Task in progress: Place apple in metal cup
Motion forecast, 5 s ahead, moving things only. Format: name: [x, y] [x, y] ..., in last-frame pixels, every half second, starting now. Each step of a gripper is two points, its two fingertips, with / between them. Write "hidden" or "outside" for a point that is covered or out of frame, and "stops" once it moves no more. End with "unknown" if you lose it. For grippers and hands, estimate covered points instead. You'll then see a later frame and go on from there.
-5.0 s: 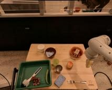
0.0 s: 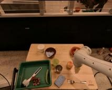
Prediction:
robot gripper: [77, 73]/[74, 62] [76, 73]/[73, 62] [76, 73]/[73, 62] [76, 73]/[72, 62] [76, 73]/[72, 62] [75, 73]/[72, 62] [75, 73]/[71, 62] [75, 72]/[72, 61] [75, 70]/[71, 59] [74, 70]/[69, 59] [72, 70]/[68, 59]

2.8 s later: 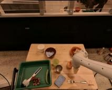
robot gripper: [75, 73]/[71, 62] [76, 73]/[72, 61] [75, 71]/[72, 60] [74, 70]/[70, 59] [73, 70]/[68, 59] [72, 70]/[67, 60] [72, 70]/[67, 60] [72, 69]/[67, 60] stops

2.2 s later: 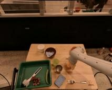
robot gripper: [72, 70]/[68, 59] [72, 70]/[67, 60] [72, 69]/[67, 60] [72, 69]/[67, 60] [72, 69]/[67, 60] [72, 69]/[67, 61] [72, 69]/[67, 61] [72, 69]/[67, 61] stops

